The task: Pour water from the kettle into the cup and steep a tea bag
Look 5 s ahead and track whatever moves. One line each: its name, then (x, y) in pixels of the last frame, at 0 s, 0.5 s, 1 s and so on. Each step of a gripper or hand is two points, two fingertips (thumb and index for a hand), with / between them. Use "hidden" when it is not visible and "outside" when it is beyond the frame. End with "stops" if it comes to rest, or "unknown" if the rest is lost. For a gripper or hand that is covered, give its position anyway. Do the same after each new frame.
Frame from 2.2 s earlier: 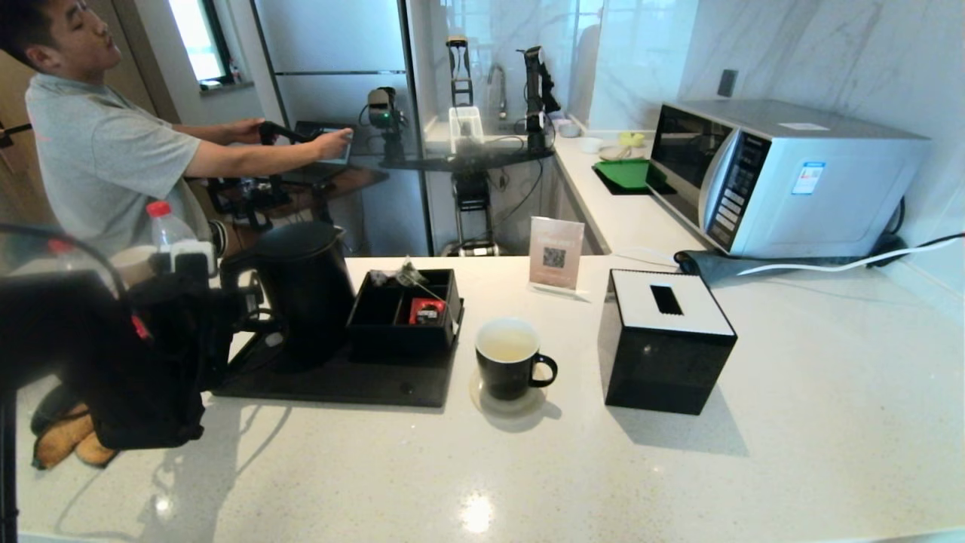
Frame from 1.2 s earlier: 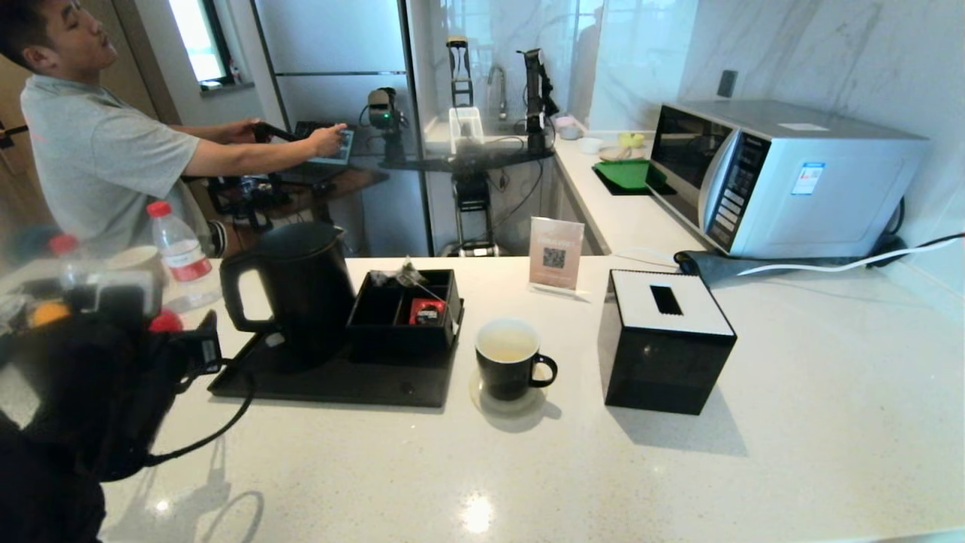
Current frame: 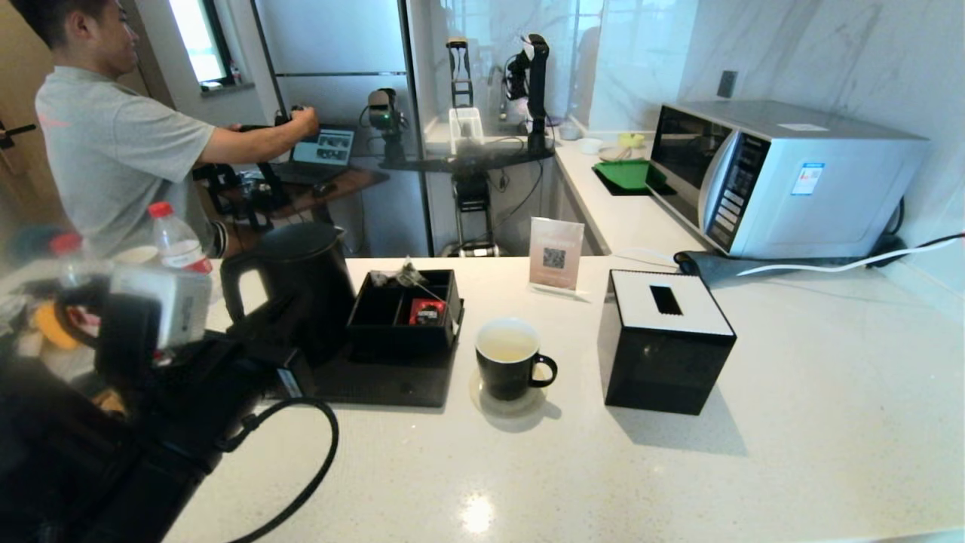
hand on the right: (306, 110)/(314, 110) (297, 110)/(306, 109) (301, 111)/(312, 109) (307, 111)/(319, 109) (311, 109)/(323, 107) (312, 108)/(326, 107) (312, 107)/(328, 106) (315, 106)/(332, 108) (322, 109)/(339, 119) stops
robot's left gripper: (300, 290)/(303, 290) (377, 259)/(380, 259) (402, 221)/(404, 221) (360, 229)/(362, 229) (375, 245)/(377, 245) (385, 251)/(393, 253) (387, 242)/(429, 254) (378, 249)/(430, 262) (386, 250)/(440, 262) stops

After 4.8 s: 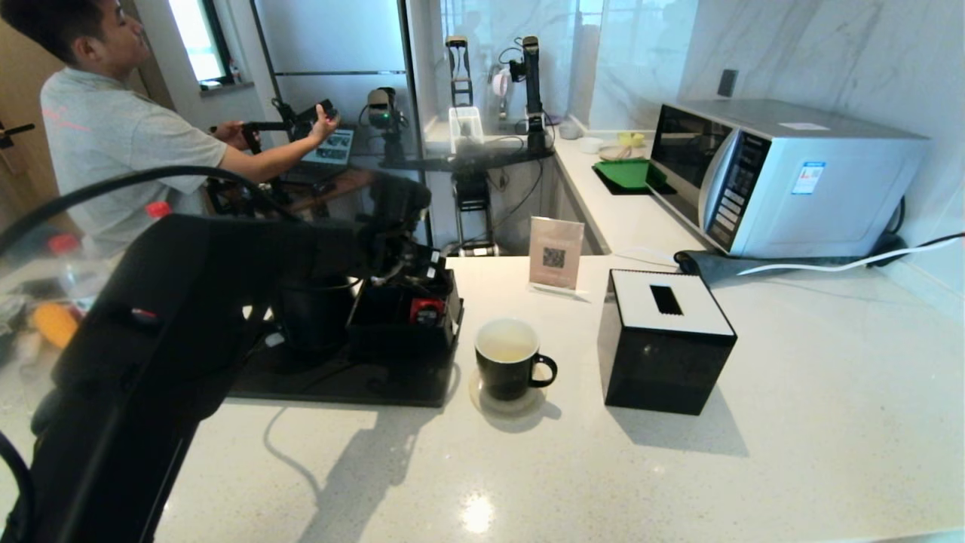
tea bag: (409, 276) (408, 275) (407, 275) (404, 272) (401, 265) (408, 248) (420, 240) (429, 231) (434, 220) (420, 211) (395, 206)
hand on the left: (235, 125)/(244, 127) (228, 127)/(238, 129) (221, 129)/(231, 132) (216, 131)/(227, 133) (221, 129)/(232, 130) (236, 126)/(247, 127) (247, 123)/(257, 124) (252, 122)/(263, 124) (256, 122)/(267, 124) (244, 123)/(255, 126) (236, 126)/(246, 128)
hand on the right: (320, 107)/(338, 118) (312, 108)/(331, 118) (305, 108)/(324, 118) (303, 117)/(318, 116) (306, 123)/(320, 118) (315, 123)/(326, 116) (326, 126)/(336, 118) (330, 127)/(341, 121) (332, 128)/(342, 122) (321, 121)/(332, 112) (306, 114)/(316, 104)
robot's left gripper: (384, 252)/(439, 263) (393, 255)/(427, 262) (407, 255)/(408, 256) (403, 251)/(404, 251) (404, 242)/(406, 242) (416, 236)/(418, 237) (433, 235)/(434, 235) (442, 223)/(444, 224) (448, 208)/(449, 209) (440, 204)/(442, 205) (423, 194)/(424, 194)

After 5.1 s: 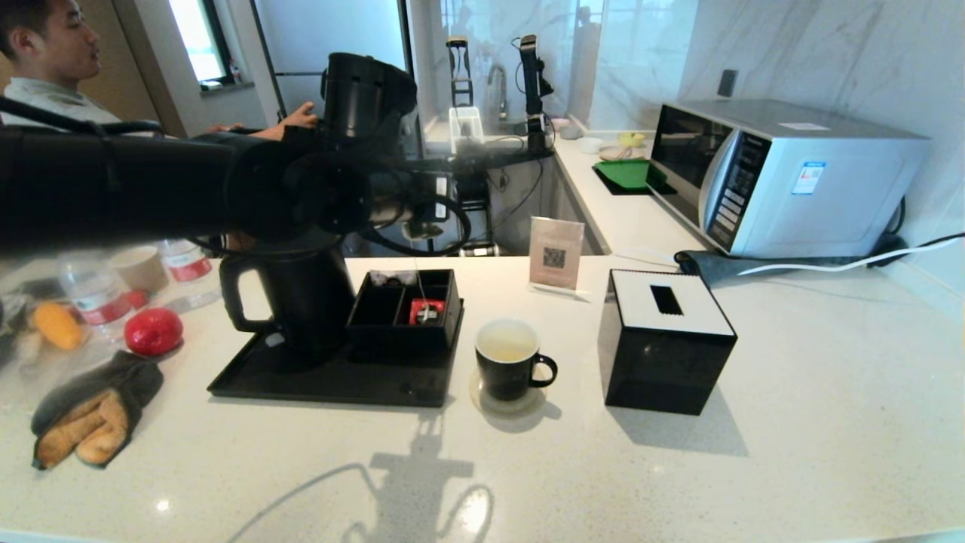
robot's left gripper: (421, 194)/(422, 195) (425, 203)/(427, 203) (417, 212)/(419, 213) (412, 213)/(414, 213) (412, 220)/(414, 220) (413, 219)/(415, 220) (411, 216)/(413, 216) (413, 212)/(416, 212) (428, 215)/(431, 215) stops
robot's right gripper: outside outside outside outside outside outside outside (803, 281)/(804, 280) (622, 275)/(623, 274) (538, 302)/(541, 298) (480, 311)/(506, 285)

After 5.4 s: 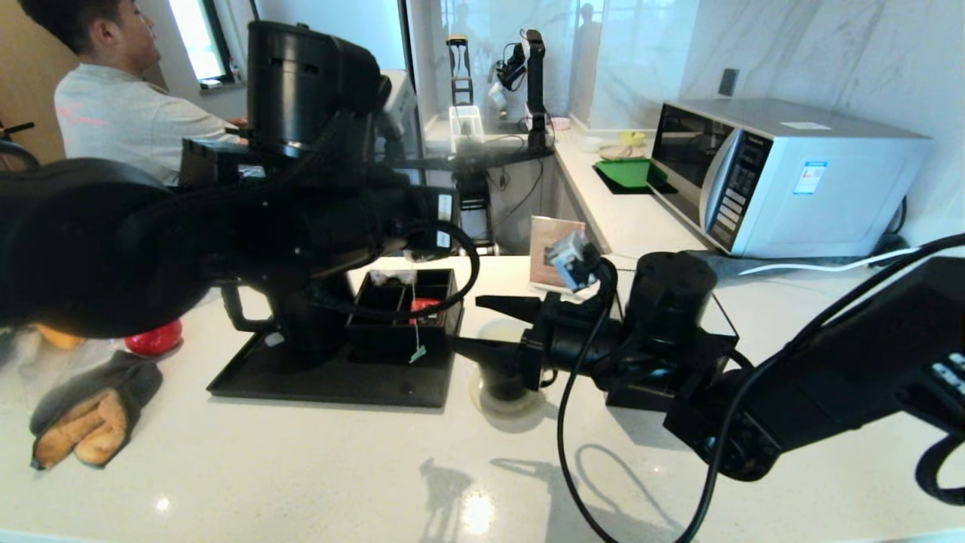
robot's left gripper: (432, 204)/(434, 205) (437, 200)/(439, 201) (435, 197)/(438, 197) (433, 193)/(436, 193) (433, 191)/(435, 191) (434, 191)/(436, 191) (434, 191)/(436, 191) (433, 191)/(436, 191) (435, 197)/(437, 197) (450, 227)/(452, 228) (424, 188)/(426, 188)
robot's right gripper: (445, 335)/(480, 299) (423, 338)/(464, 296) (400, 332)/(444, 290) (392, 337)/(437, 296) (387, 351)/(433, 307) (383, 361)/(428, 316) (395, 354)/(419, 329) (408, 341)/(408, 340) (424, 322)/(425, 321) (450, 283)/(451, 282) (456, 263)/(457, 262)

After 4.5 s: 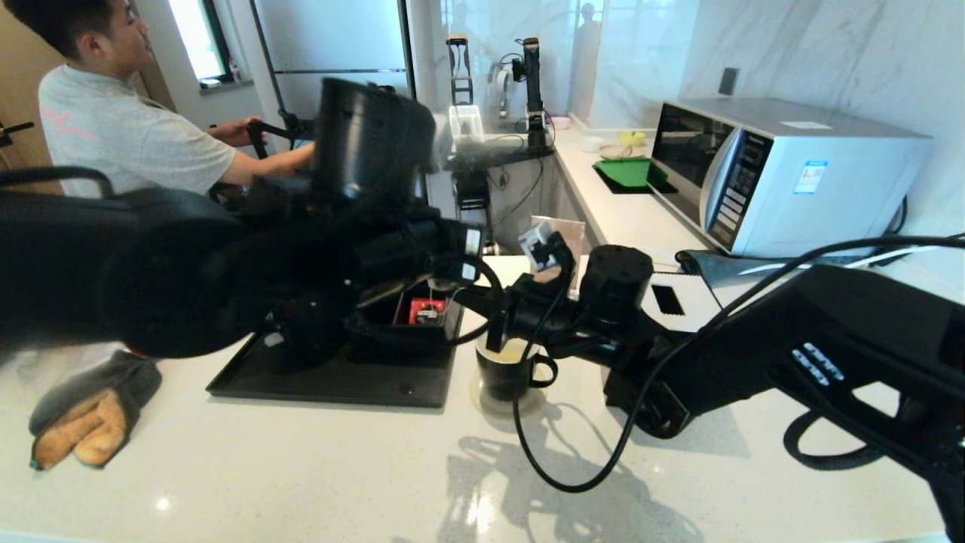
tea bag: hidden hidden hidden (439, 247) hidden hidden hidden (463, 317) (481, 308) (488, 308) (496, 306)
hand on the left: (253, 119)/(264, 122) outside outside outside outside (252, 116)/(261, 121) (245, 119)/(254, 122) (233, 121)/(242, 125) (228, 123)/(237, 128) stops
hand on the right: (323, 142)/(335, 142) outside outside outside outside outside outside (314, 113)/(329, 127) (318, 121)/(327, 136) stops
robot's left gripper: (453, 233)/(455, 234) (424, 188)/(426, 188) (418, 210)/(421, 211) (418, 231)/(421, 232) (432, 242)/(435, 242) (438, 252)/(441, 252) (416, 249)/(463, 257) (386, 258)/(462, 272) (347, 306)/(399, 319) (300, 340)/(302, 341) (248, 405)/(251, 405)
robot's right gripper: (449, 285)/(450, 284) (455, 264)/(456, 264) (465, 244)/(466, 244) (471, 221)/(472, 220) (473, 205)/(474, 205) (474, 199)/(475, 199) (475, 194)/(476, 194) (484, 184)/(485, 184) (487, 174)/(488, 174) (492, 183)/(492, 183) (497, 181)/(498, 181)

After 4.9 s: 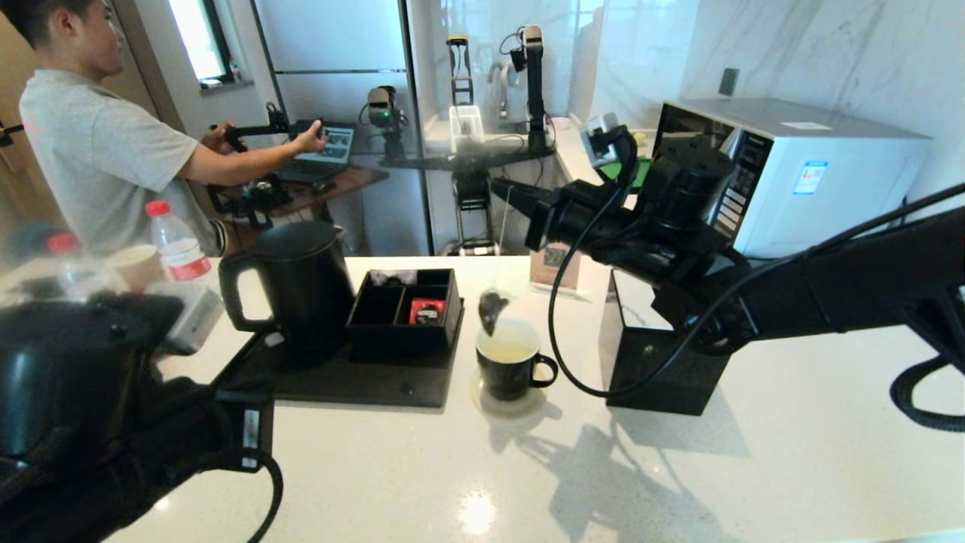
tea bag: (492, 309) (509, 298) (525, 287) (542, 275) (556, 264) (534, 289) (525, 293) (548, 275) (515, 292) (523, 300) (541, 294)
hand on the left: (225, 125)/(234, 130) (222, 127)/(231, 132) (220, 129)/(229, 134) (217, 131)/(226, 136) (220, 134)/(231, 136) (235, 128)/(247, 130) (244, 126)/(256, 127) (245, 124)/(257, 127) (233, 128)/(245, 129) (221, 134)/(233, 134) (217, 137)/(229, 137)
hand on the right: (317, 122)/(327, 137) (311, 120)/(323, 135) (305, 117)/(318, 132) (300, 115)/(314, 130) (306, 127)/(317, 139) (318, 135)/(326, 147) (322, 138)/(329, 150) (320, 135)/(330, 148) (307, 128)/(320, 135) (293, 117)/(304, 125) (291, 116)/(302, 123)
robot's left gripper: (264, 383)/(266, 383) (200, 464)/(202, 464) (188, 467)/(191, 467) (140, 481)/(143, 480) (83, 492)/(86, 491) (58, 535)/(61, 535) outside stops
robot's right gripper: (497, 182)/(498, 182) (501, 179)/(502, 179) (506, 178)/(508, 177) (523, 167)/(524, 167) (539, 171)/(540, 171) (544, 183)/(545, 182) (536, 184)/(537, 184) (531, 190)/(532, 190) (530, 201)/(531, 200) (536, 184)/(537, 183) (520, 174)/(521, 173)

